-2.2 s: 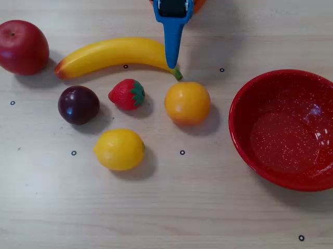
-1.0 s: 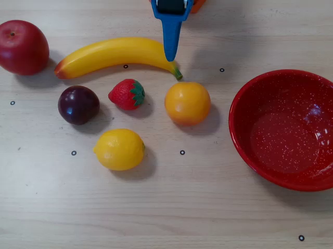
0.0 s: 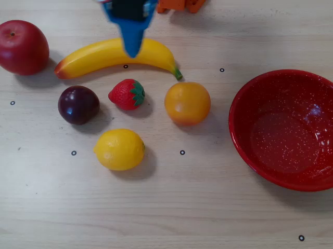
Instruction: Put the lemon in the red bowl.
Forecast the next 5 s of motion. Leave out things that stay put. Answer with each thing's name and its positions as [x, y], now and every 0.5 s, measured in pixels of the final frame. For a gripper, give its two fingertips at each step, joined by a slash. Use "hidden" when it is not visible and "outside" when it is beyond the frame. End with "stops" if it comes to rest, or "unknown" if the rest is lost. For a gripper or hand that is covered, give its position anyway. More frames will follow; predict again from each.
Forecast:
blue robot gripper: [133, 57]/[135, 50] [98, 99]/[110, 69] [93, 151]/[108, 99] [99, 186]/[111, 116] [116, 194]/[122, 124] [117, 198]/[122, 127] [112, 201]/[119, 129] [106, 203]/[115, 130] stops

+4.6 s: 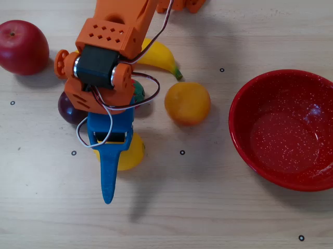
yellow lemon: [120, 150] [120, 150] [120, 150] [119, 151] [122, 147] [113, 123] [175, 67] [258, 73] [303, 97] [302, 128] [312, 151]
blue robot gripper: [108, 203]/[116, 130] [109, 201]/[116, 131] [111, 196]/[116, 131] [112, 187]/[115, 131] [115, 178]/[116, 128] [99, 156]/[109, 105] [161, 102]/[165, 57] [262, 105]/[240, 65] [320, 125]/[280, 89] [306, 128]/[277, 105] [265, 95]/[257, 88]

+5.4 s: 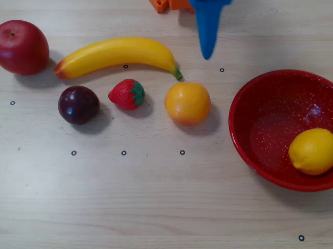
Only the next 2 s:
blue robot gripper: [207, 59]/[205, 53] [181, 68]/[181, 62] [173, 71]/[174, 64] stops

